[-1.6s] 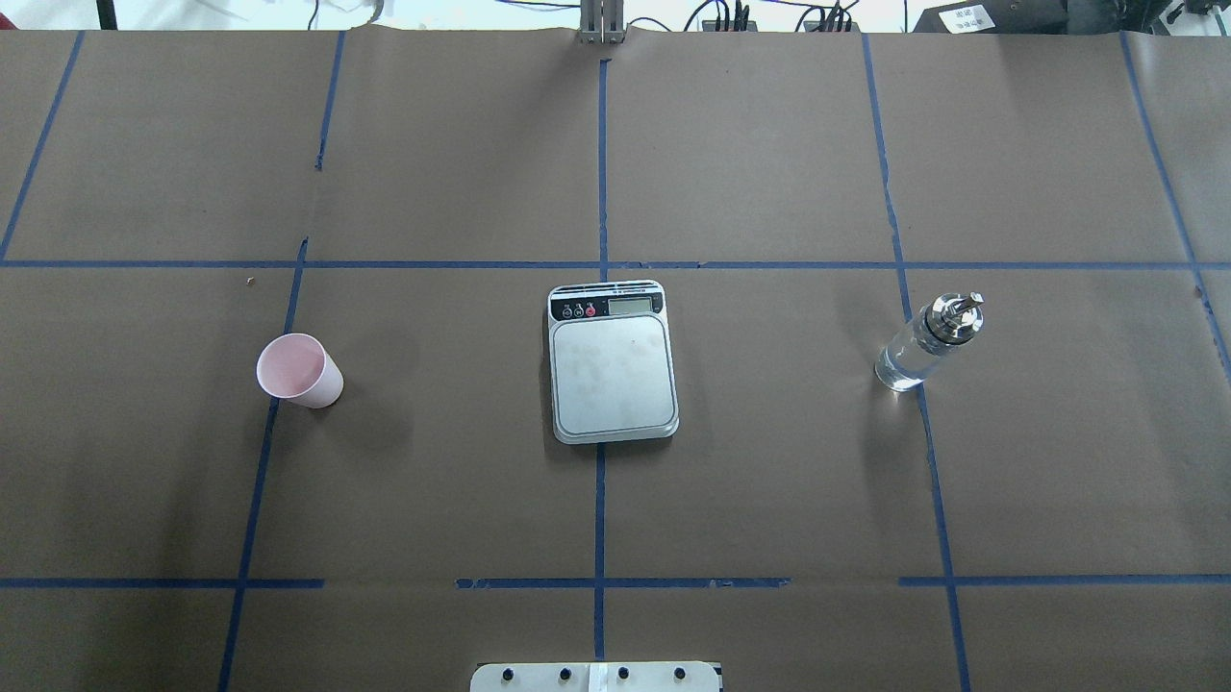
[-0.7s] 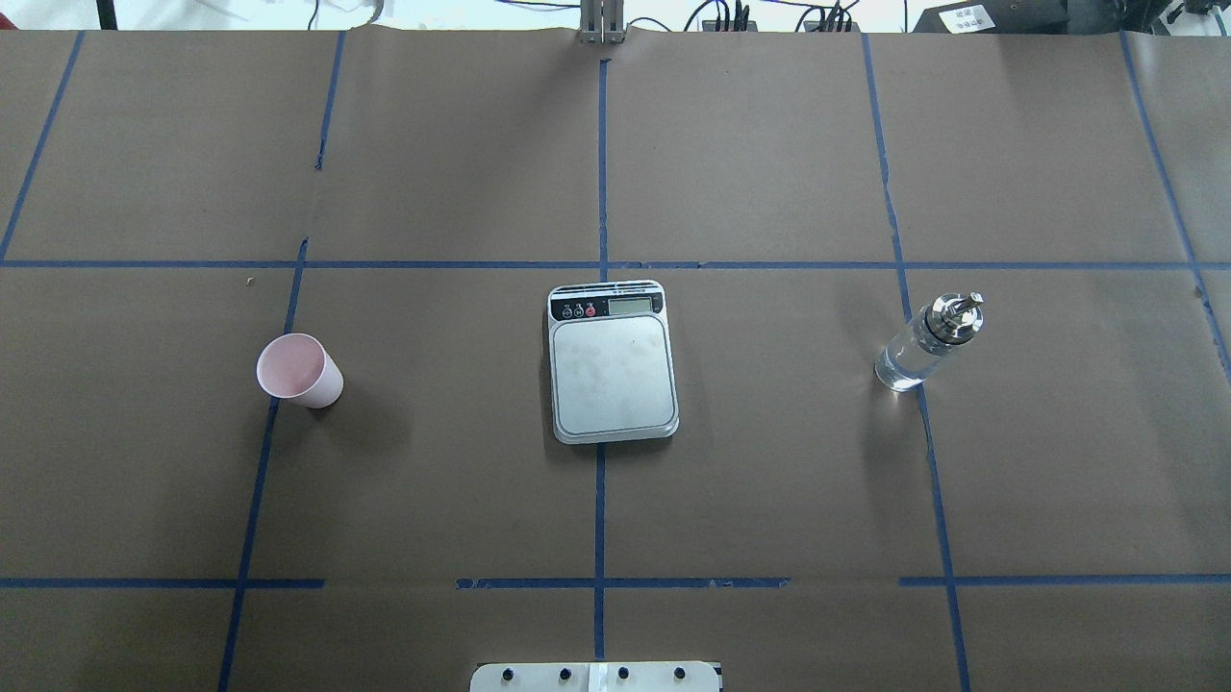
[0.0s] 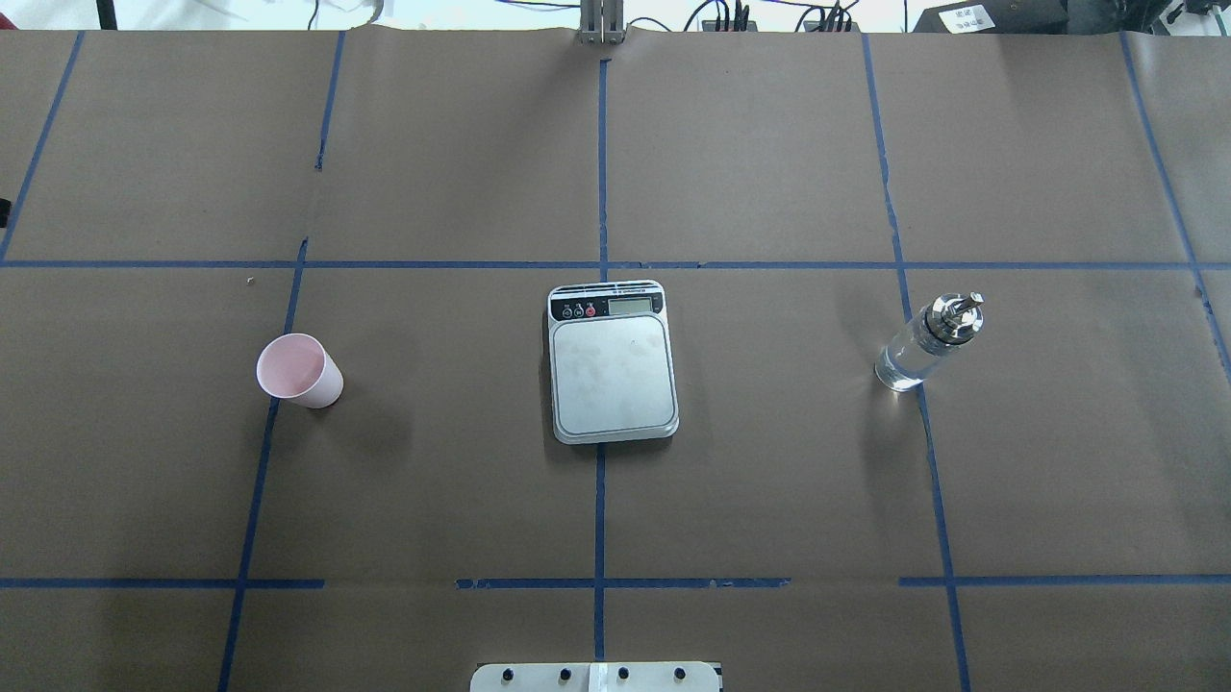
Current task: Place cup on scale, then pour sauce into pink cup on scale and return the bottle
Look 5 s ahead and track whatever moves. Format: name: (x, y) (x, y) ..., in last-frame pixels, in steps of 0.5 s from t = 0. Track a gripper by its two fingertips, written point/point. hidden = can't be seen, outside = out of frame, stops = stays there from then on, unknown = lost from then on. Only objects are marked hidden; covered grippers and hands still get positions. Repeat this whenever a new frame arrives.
pink cup: (300, 371) (300, 371) (300, 371) (300, 371) (300, 371) (300, 371) (300, 372) (339, 360) (430, 336) (521, 334) (602, 334)
robot's left gripper: outside/(2, 214) (84, 281)/(169, 277) (139, 332)/(222, 324) (192, 367)/(270, 352) (215, 379)/(290, 365) (250, 382)/(306, 371) (276, 382)/(279, 381) (297, 372)/(300, 372) (431, 334)/(434, 332) (546, 337)/(549, 335) (572, 351)/(575, 349)

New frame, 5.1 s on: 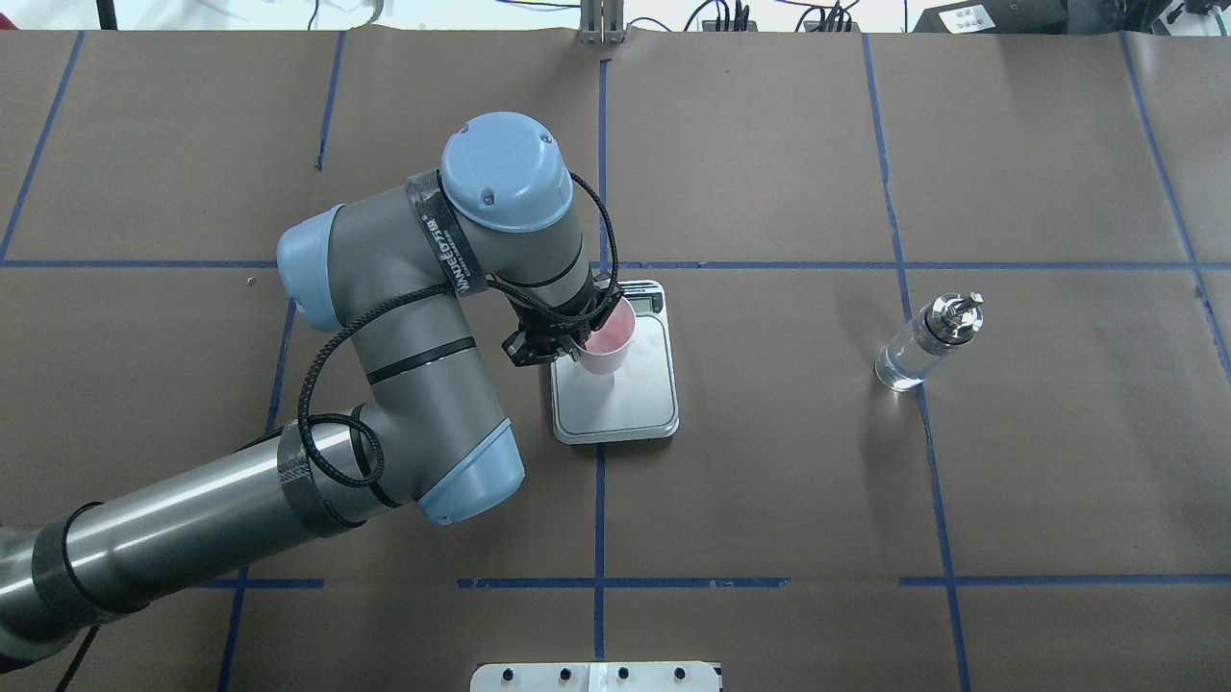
robot's left gripper: (574, 352)/(577, 351) (581, 358)/(584, 356) (567, 367)/(599, 348) (485, 338)/(570, 302) (331, 290)/(433, 261) (215, 228)/(324, 207) (128, 187)/(241, 177) (52, 159)/(168, 163) outside outside outside
robot's right gripper: outside outside outside outside (1229, 215)/outside (1098, 312)/(1194, 321) (1003, 378)/(1100, 383) (978, 409)/(1066, 408) (956, 396)/(1036, 391) (939, 386)/(1016, 378) (914, 373)/(989, 365)

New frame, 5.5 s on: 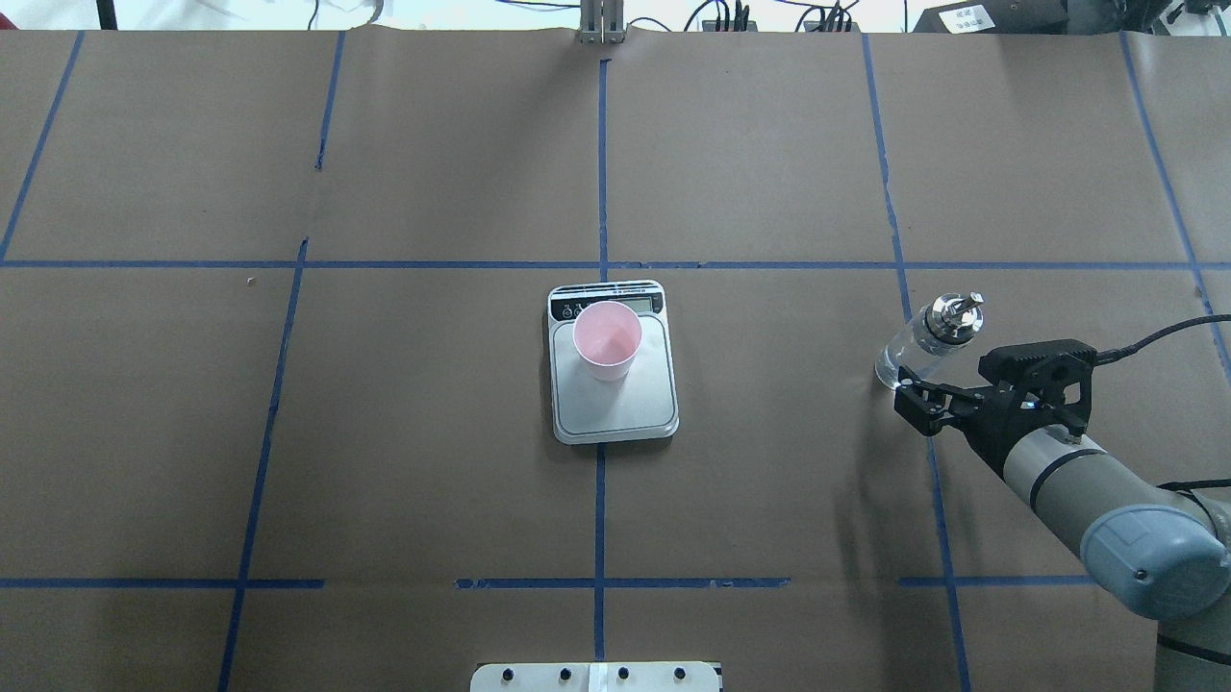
clear glass bottle with metal spout: (927, 342) (927, 342) (927, 342) (927, 342) (927, 340) (924, 325) (913, 286) (874, 236) (834, 210) (813, 214) (794, 233)
robot's right gripper: (904, 372)/(978, 363) (897, 368)/(970, 357) (891, 363)/(963, 350) (891, 353)/(962, 340) (885, 342)/(957, 330) (882, 331)/(939, 322) (882, 292)/(932, 282) (833, 238)/(889, 222) (796, 213)/(853, 187) (804, 207)/(857, 169) (766, 249)/(808, 209)

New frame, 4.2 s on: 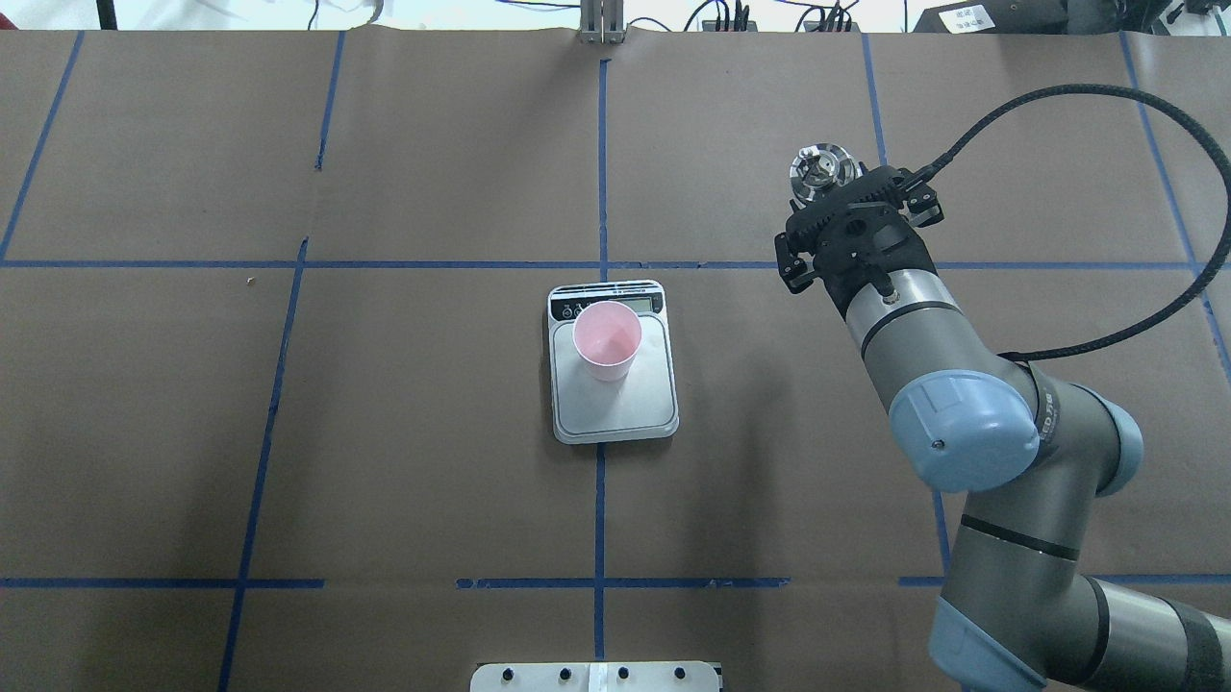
clear glass bottle with metal spout: (823, 204) (804, 223) (784, 243) (770, 258) (763, 253) (755, 249) (754, 241) (756, 233) stops
robot's right gripper: (800, 204)/(856, 172) (795, 230)/(843, 191) (755, 257)/(793, 217) (758, 258)/(789, 220) (751, 255)/(774, 218) (745, 250)/(759, 213) (749, 242)/(753, 207) (753, 235)/(750, 201) (757, 225)/(744, 192) stops

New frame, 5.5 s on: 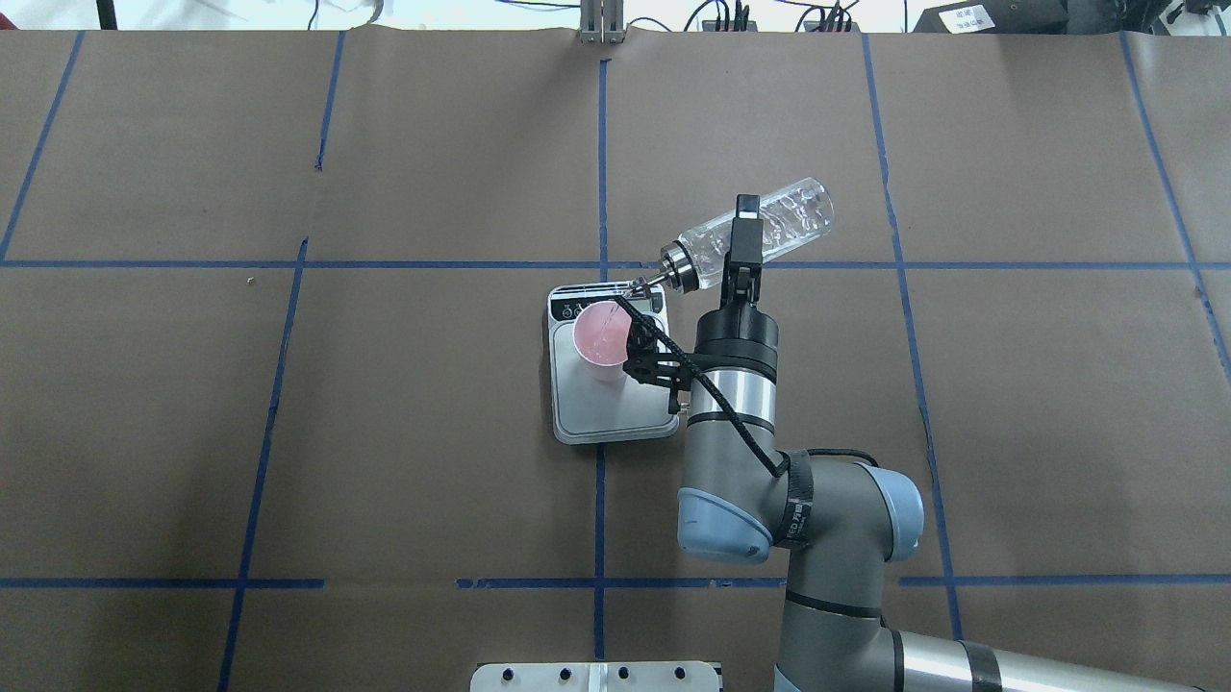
clear glass bottle with metal spout: (748, 233) (737, 243) (725, 253) (743, 268) (801, 277) (879, 280) (933, 277) (935, 289) (939, 300) (939, 307) (937, 312)
robot's right gripper: (743, 234)/(747, 198) (735, 242)/(752, 208) (713, 253)/(747, 221) (705, 260)/(757, 238) (769, 274)/(825, 260) (849, 279)/(905, 271) (895, 266)/(951, 267) (899, 277)/(951, 285) (909, 290)/(961, 298) (912, 298)/(964, 306) (908, 304)/(959, 313)

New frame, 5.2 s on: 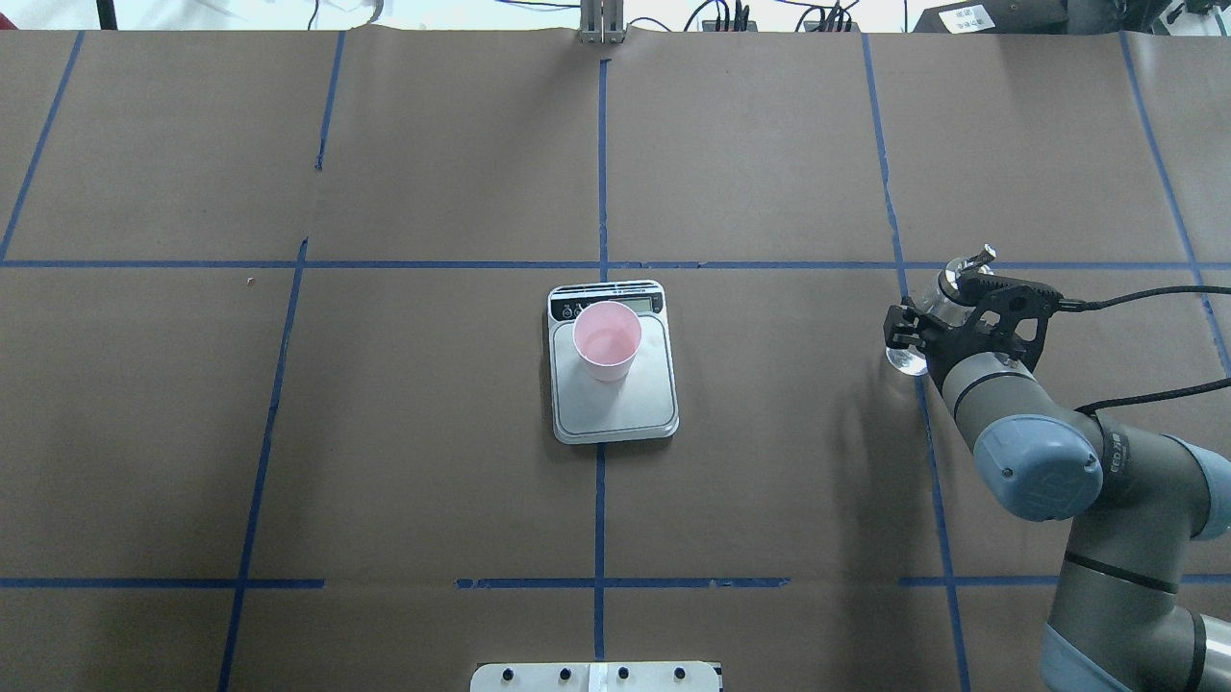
robot's right gripper: (907, 305)/(958, 313) (909, 305)/(960, 314) (901, 305)/(975, 317) (901, 310)/(975, 322) (890, 332)/(963, 344) (884, 381)/(962, 397) (874, 462)/(961, 480) (880, 471)/(979, 500) (925, 327)/(1037, 355) (1088, 170)/(1197, 178) outside

